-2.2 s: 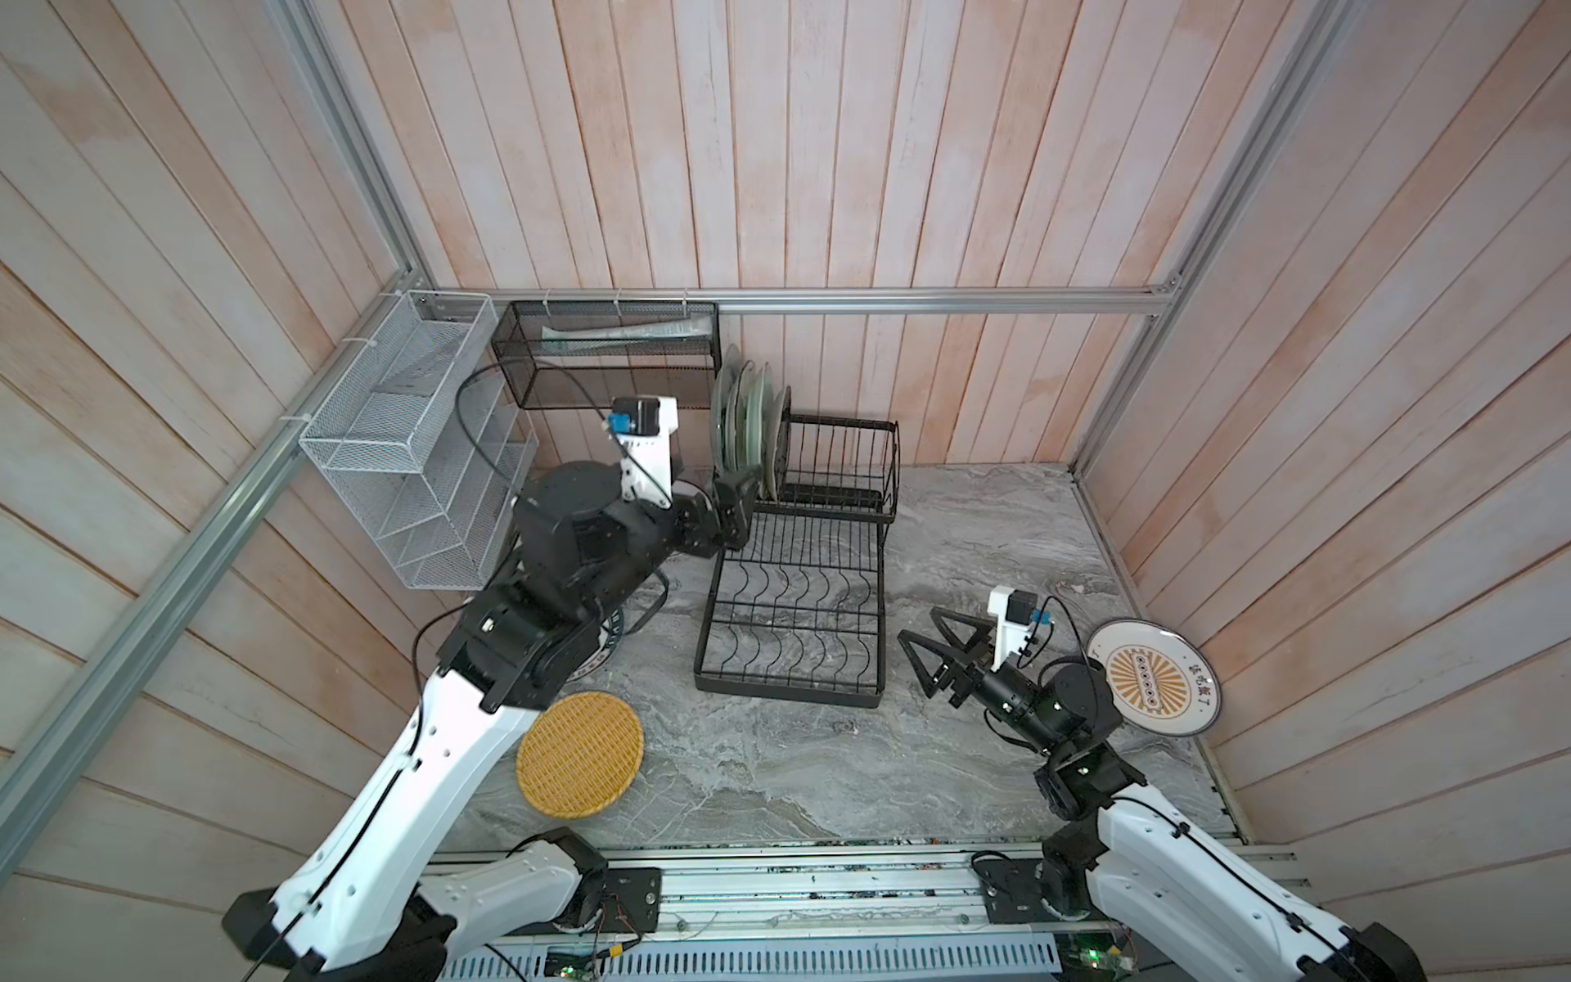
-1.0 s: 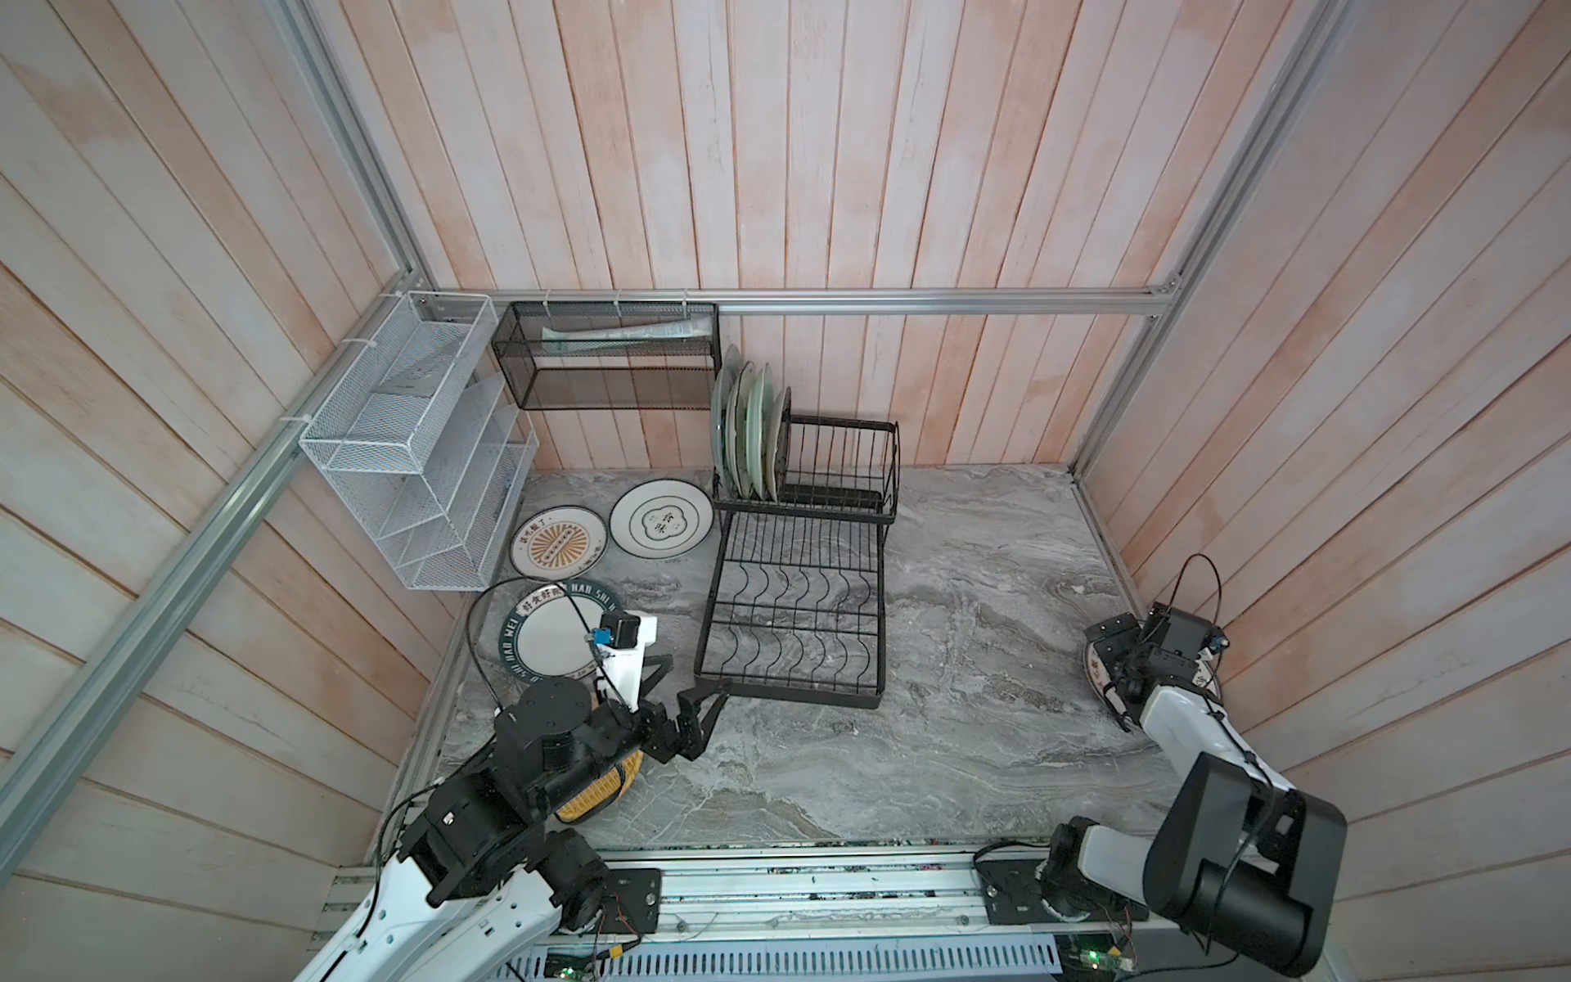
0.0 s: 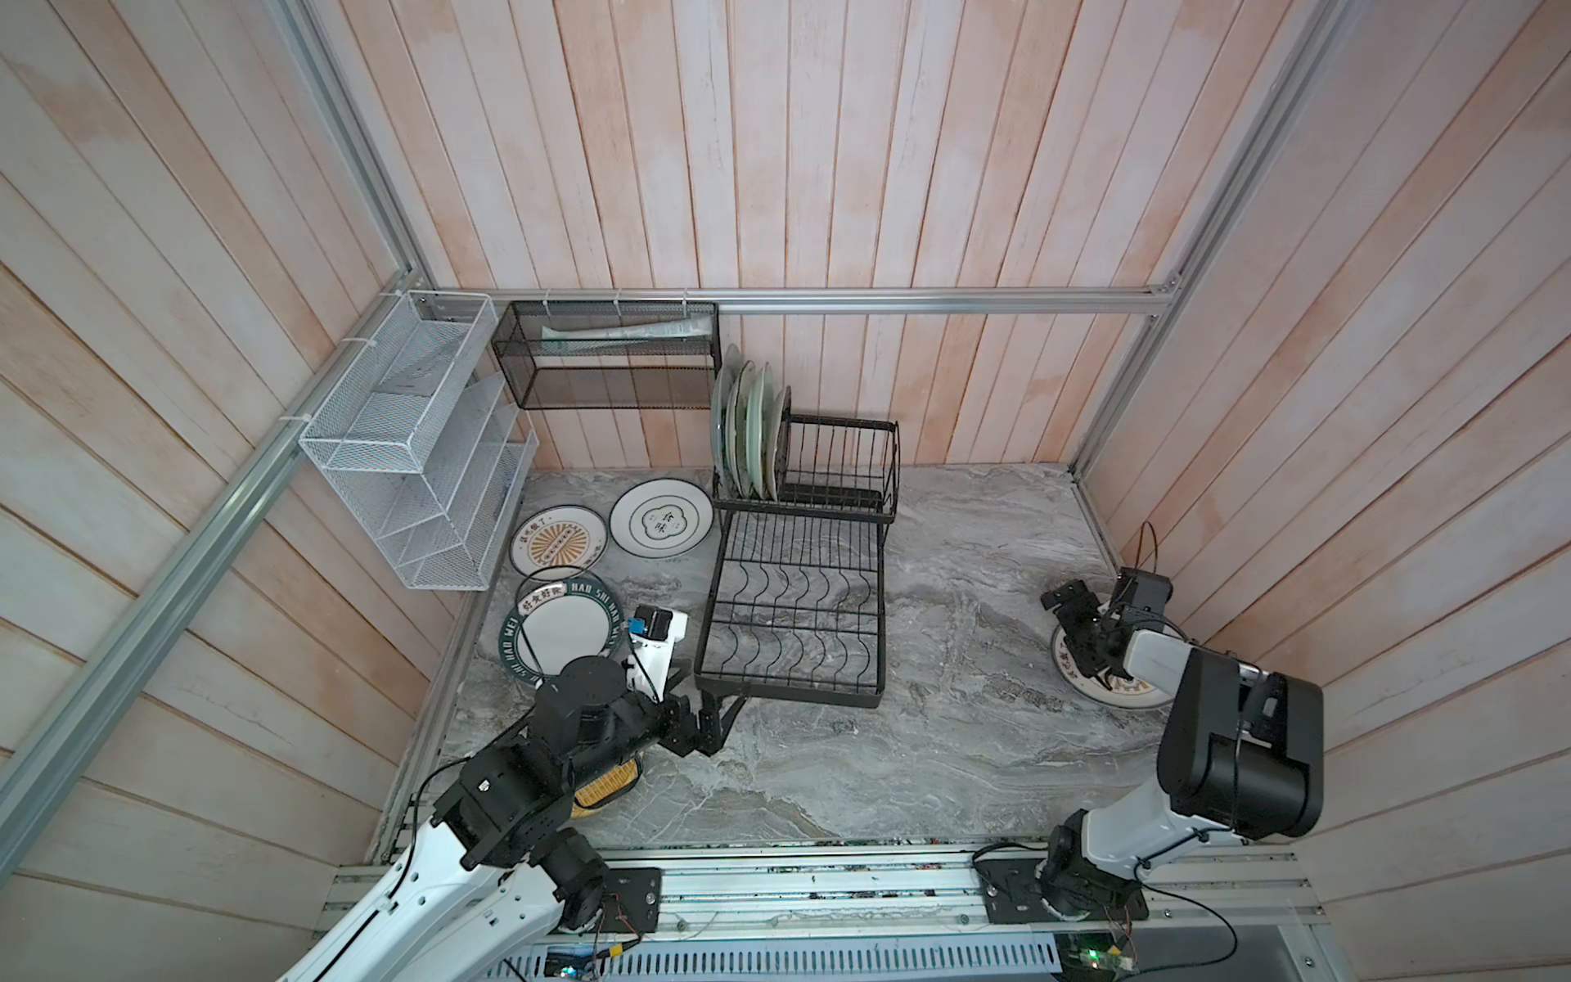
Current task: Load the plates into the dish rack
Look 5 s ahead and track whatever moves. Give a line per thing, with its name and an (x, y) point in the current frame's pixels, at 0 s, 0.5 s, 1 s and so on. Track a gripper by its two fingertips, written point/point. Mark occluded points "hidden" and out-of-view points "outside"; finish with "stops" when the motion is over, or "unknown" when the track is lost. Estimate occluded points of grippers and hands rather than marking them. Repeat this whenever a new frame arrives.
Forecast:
white plate with orange sunburst: (1117, 658) (1055, 635) (1008, 617) (1014, 619) (1014, 619) (1010, 617) (994, 609) (984, 602) (983, 594) (966, 580) (910, 617)
robot's left gripper: (694, 665)/(749, 689) (694, 665)/(749, 688) (694, 665)/(749, 689) (694, 665)/(749, 689) (693, 665)/(749, 688) (692, 665)/(747, 688) (692, 665)/(747, 688) (688, 664)/(744, 688) (683, 661)/(739, 684) (665, 653)/(725, 670) (754, 672)/(799, 671)
robot's right gripper: (1044, 598)/(1071, 646) (971, 594)/(992, 639) (949, 598)/(969, 643) (965, 590)/(983, 635) (1061, 587)/(1081, 634) (1042, 609)/(1058, 649) (1010, 613)/(1016, 641) (1010, 631)/(1010, 641) (1012, 631)/(1012, 634) (999, 616)/(999, 618) (951, 647)/(952, 649)

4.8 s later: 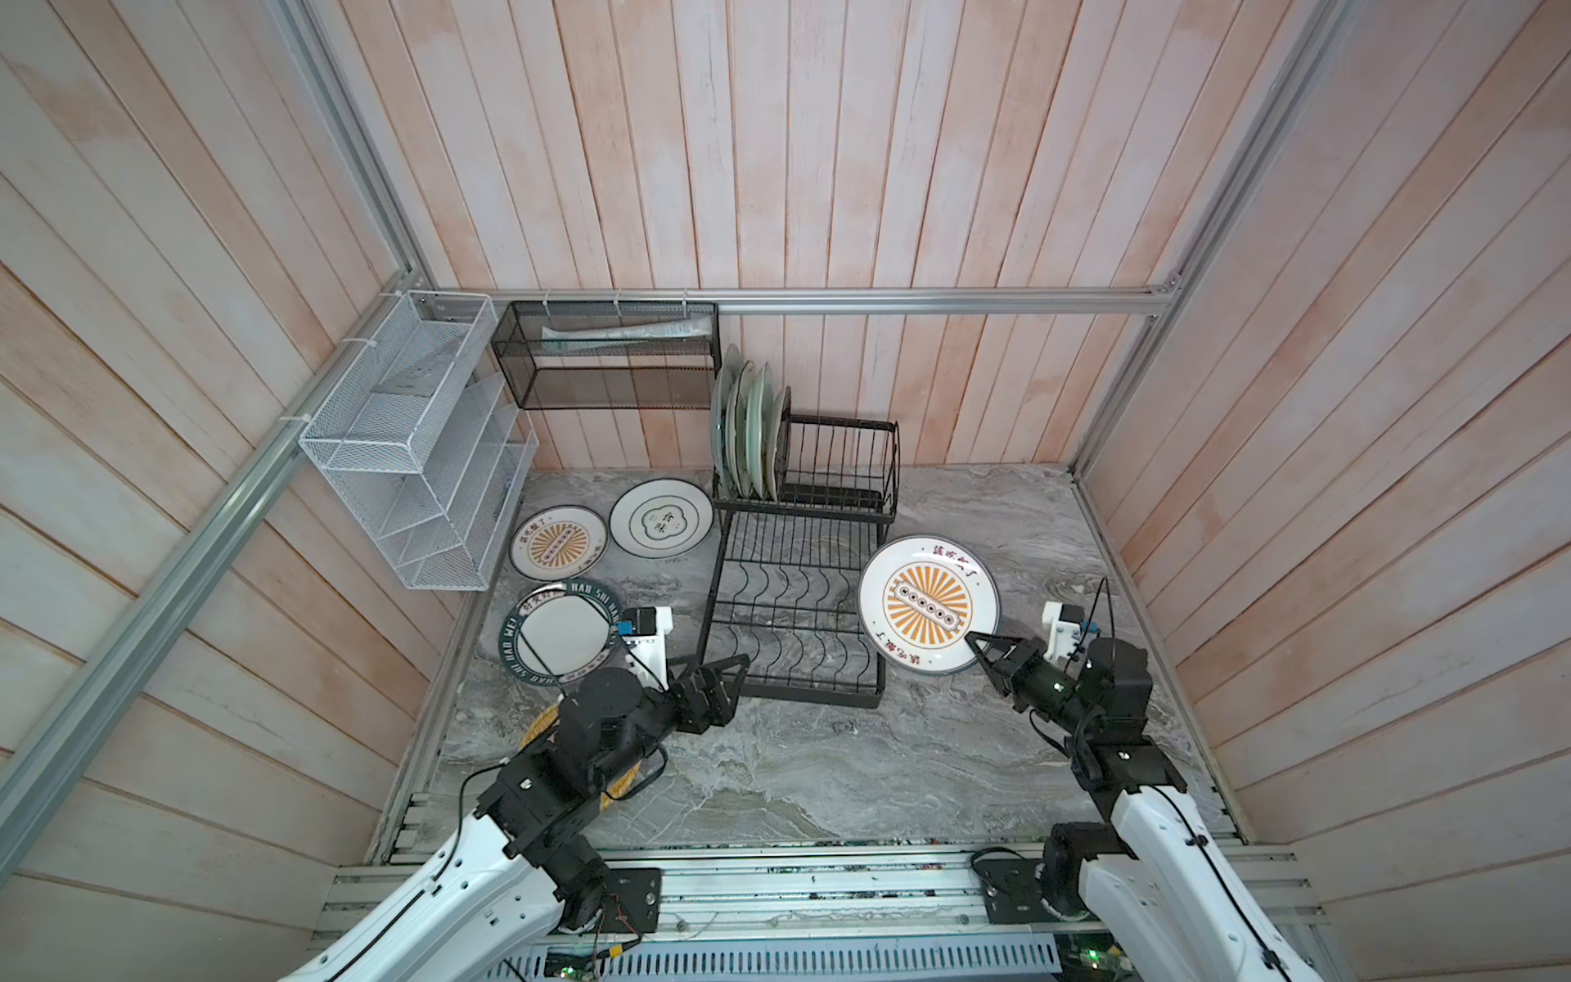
white plate with orange sunburst: (928, 604) (894, 630) (886, 636) (886, 648) (825, 609) (822, 450) (830, 393) (807, 401) (799, 423) stops
robot's left gripper: (699, 659)/(749, 660) (813, 684)/(855, 681) (845, 669)/(859, 664) (844, 675)/(846, 674) (779, 641)/(781, 640) (775, 464)/(778, 463) (801, 409)/(805, 409) (791, 406)/(794, 407) (785, 419)/(788, 419) stops
robot's right gripper: (969, 635)/(970, 637) (935, 662)/(936, 664) (930, 664)/(931, 666) (926, 632)/(943, 654) (921, 600)/(948, 604) (900, 636)/(924, 624) (891, 642)/(915, 631) (884, 645)/(908, 634) stops

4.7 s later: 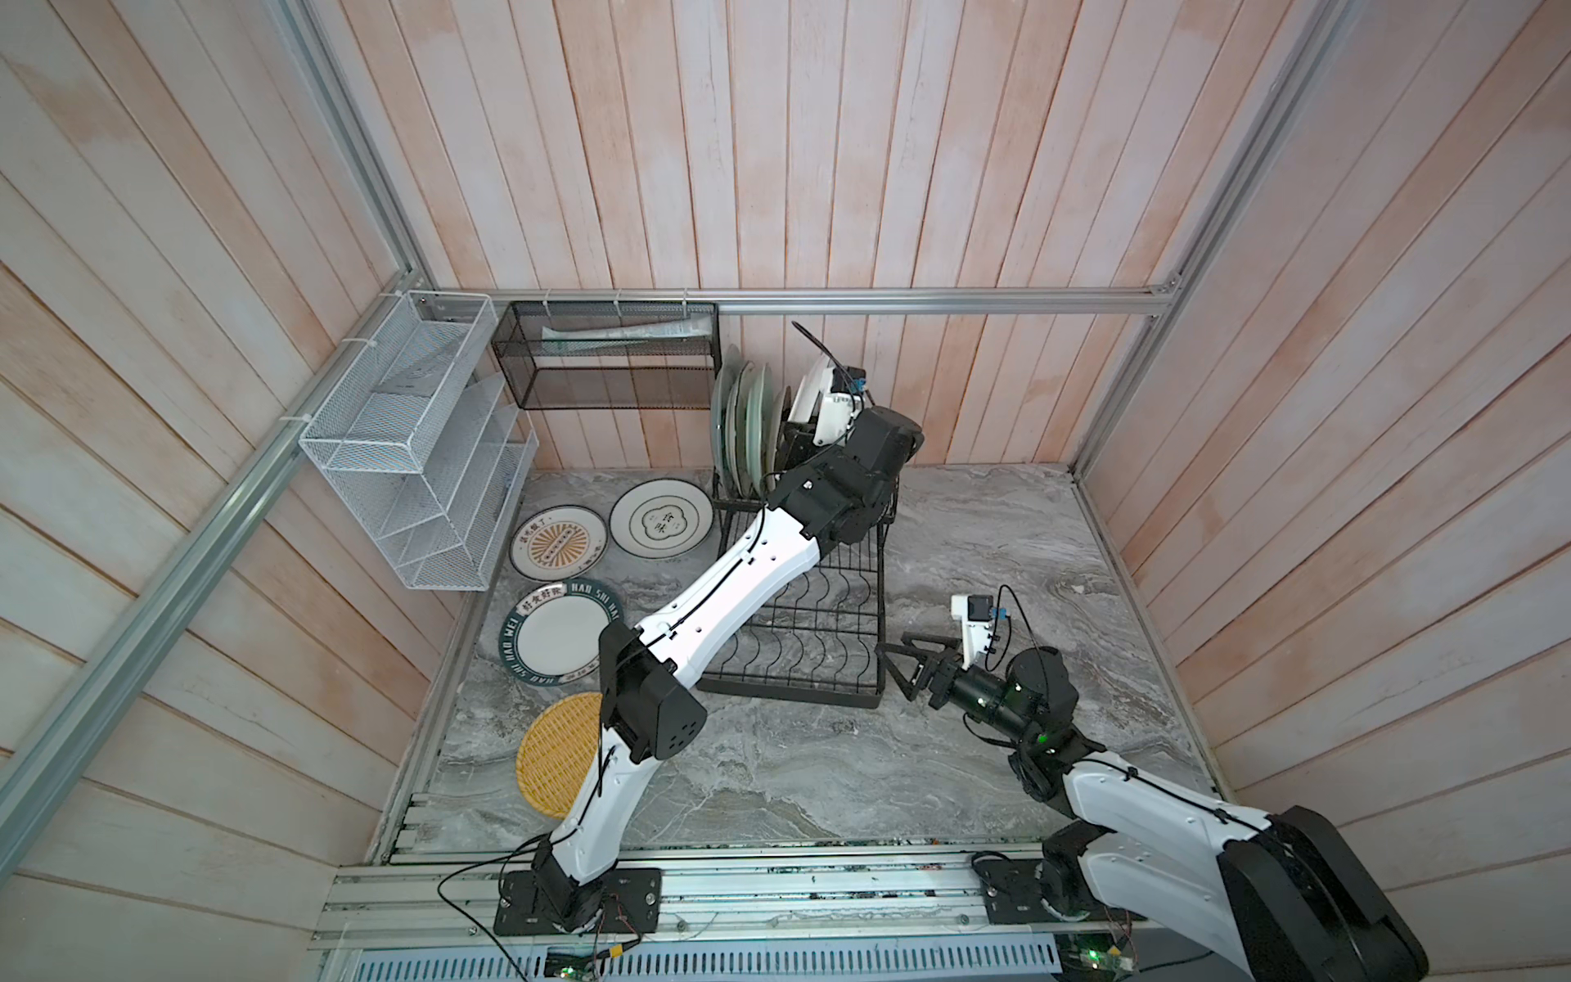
white plate with orange sunburst: (800, 432) (797, 434) (798, 435) (798, 435) (798, 435) (798, 435) (798, 435) (798, 435) (800, 434) (818, 430) (846, 428)
black wire dish rack: (798, 555) (798, 555) (798, 555) (798, 555) (798, 555) (798, 555) (798, 555) (798, 555) (801, 554) (823, 548) (848, 546)
robot's left gripper: (787, 425)/(789, 425) (785, 436)/(788, 436) (791, 443)/(800, 443) (792, 439)/(811, 440) (761, 413)/(806, 413) (644, 562)/(715, 557) (679, 651)/(717, 643) (698, 629)/(720, 626) (705, 625)/(709, 624) (733, 627)/(734, 627) (764, 624)/(765, 624)
robot's right gripper: (878, 647)/(903, 637) (878, 647)/(902, 637) (877, 647)/(901, 638) (876, 647)/(901, 638) (875, 645)/(901, 636) (882, 638)/(913, 633) (887, 633)/(929, 640) (892, 643)/(934, 648) stops

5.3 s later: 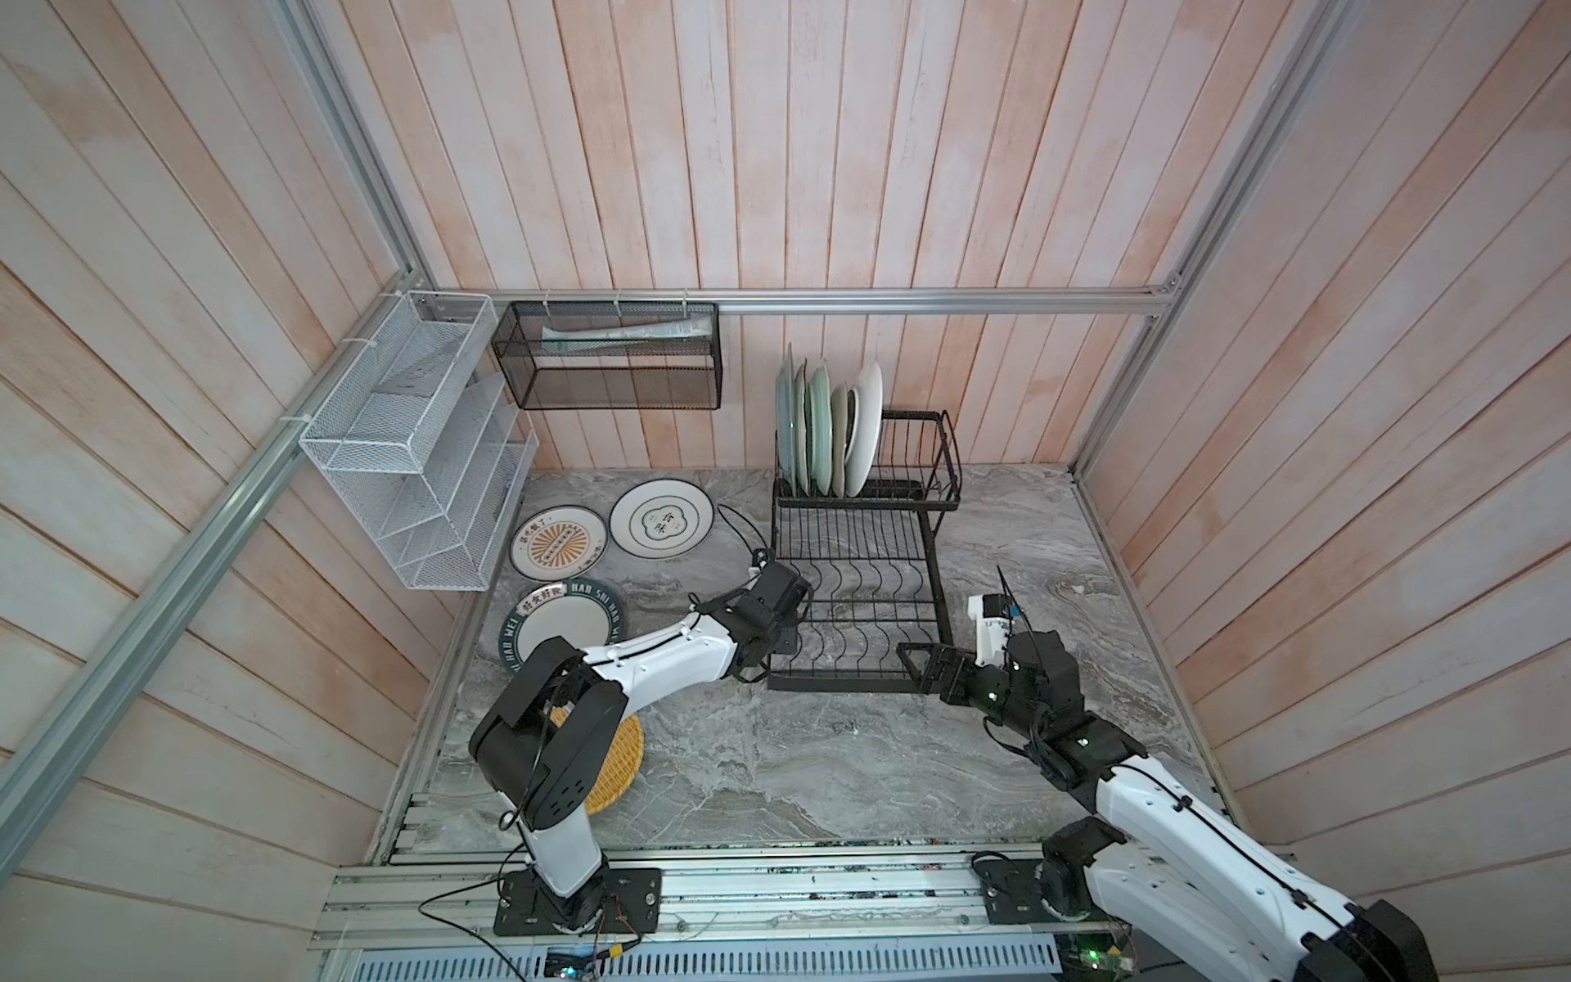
white plate with thin dark rings: (660, 518) (660, 518) (660, 518) (660, 518) (661, 518) (663, 515) (664, 514) (653, 518) (660, 574) (700, 597) (706, 599)
robot's left gripper: (772, 624)/(775, 624) (749, 587)/(787, 584) (645, 591)/(667, 564) (655, 576)/(666, 549) (658, 568)/(664, 548) (658, 554)/(660, 543) (658, 551)/(658, 550) (641, 563)/(641, 561) (640, 621)/(641, 619) (676, 634)/(678, 632) (696, 626)/(698, 624)
robot's right gripper: (900, 647)/(941, 654) (903, 647)/(944, 653) (902, 644)/(941, 649) (900, 644)/(936, 645) (898, 643)/(933, 643) (898, 644)/(933, 642) (901, 646)/(936, 644) (897, 644)/(936, 641) (836, 658)/(881, 624) (770, 698)/(800, 634) (741, 677)/(756, 632)

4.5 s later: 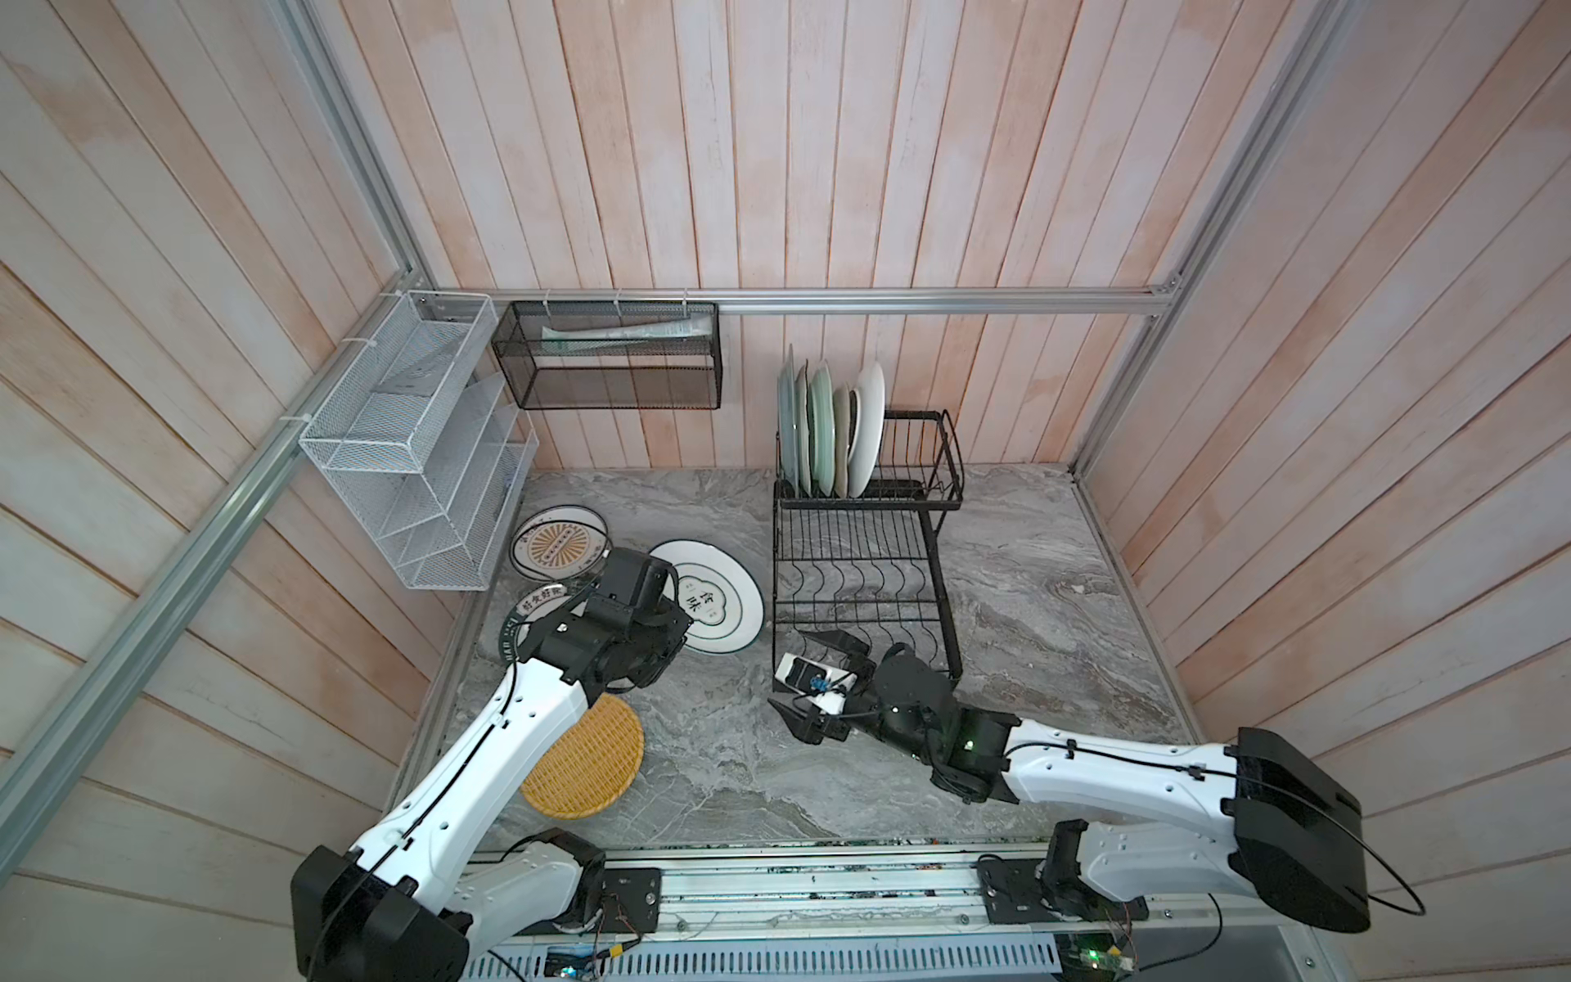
white plate with thin dark rings: (700, 597) (706, 599) (713, 602) (730, 598) (797, 527) (910, 397) (963, 382) (917, 409) (912, 407) stops
robot's left gripper: (676, 634)/(678, 632) (696, 626)/(698, 624) (697, 628)/(698, 626) (664, 643)/(707, 589) (642, 603)/(687, 593) (657, 647)/(704, 669) (669, 646)/(712, 685) stops
robot's right gripper: (770, 698)/(799, 634) (741, 677)/(756, 632) (733, 651)/(739, 632) (738, 650)/(739, 646) (774, 607)/(776, 604) (923, 423)/(926, 421) (959, 399)/(961, 399) (913, 416)/(915, 417) (902, 424)/(904, 424) (905, 403)/(907, 404) (904, 408)/(906, 408)

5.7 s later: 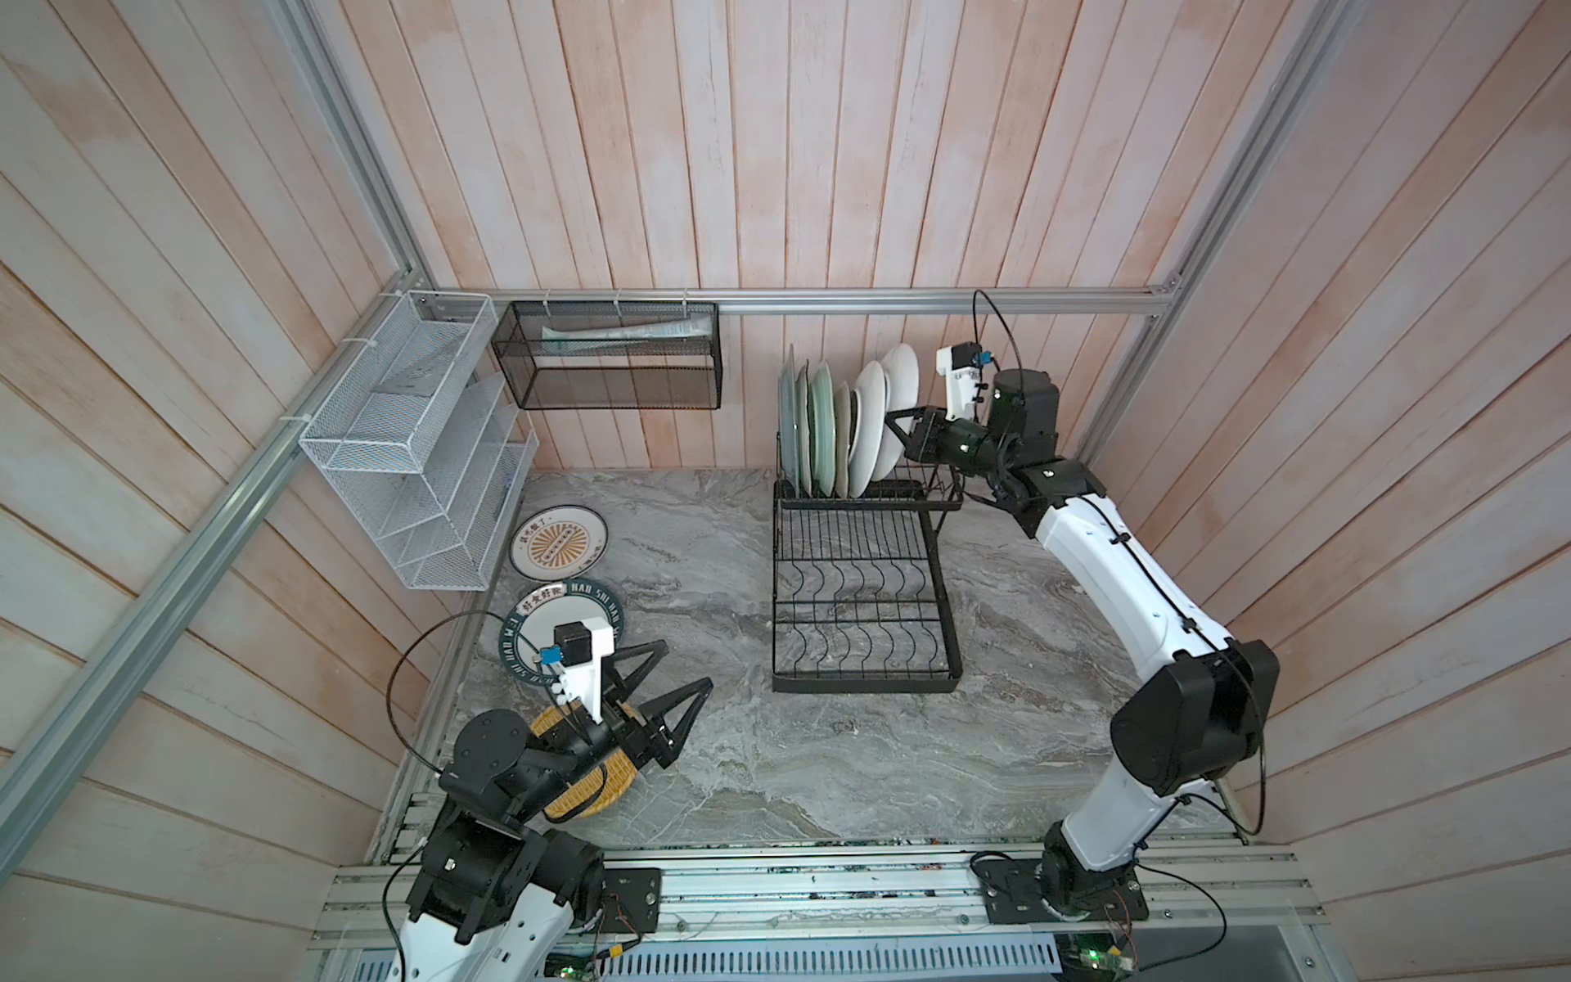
robot's left gripper: (667, 645)/(710, 682) (667, 645)/(710, 682) (667, 645)/(710, 682) (667, 645)/(710, 682) (666, 645)/(709, 680) (659, 644)/(707, 660) (578, 652)/(631, 619) (522, 674)/(558, 629) (502, 687)/(528, 640) (509, 691)/(529, 656) (535, 667)/(544, 649)
robot's right gripper: (886, 418)/(888, 418) (872, 429)/(875, 429) (866, 427)/(880, 427) (876, 417)/(896, 417) (894, 422)/(925, 422) (924, 457)/(959, 456) (854, 600)/(888, 583) (803, 651)/(836, 619) (791, 658)/(824, 621) stops

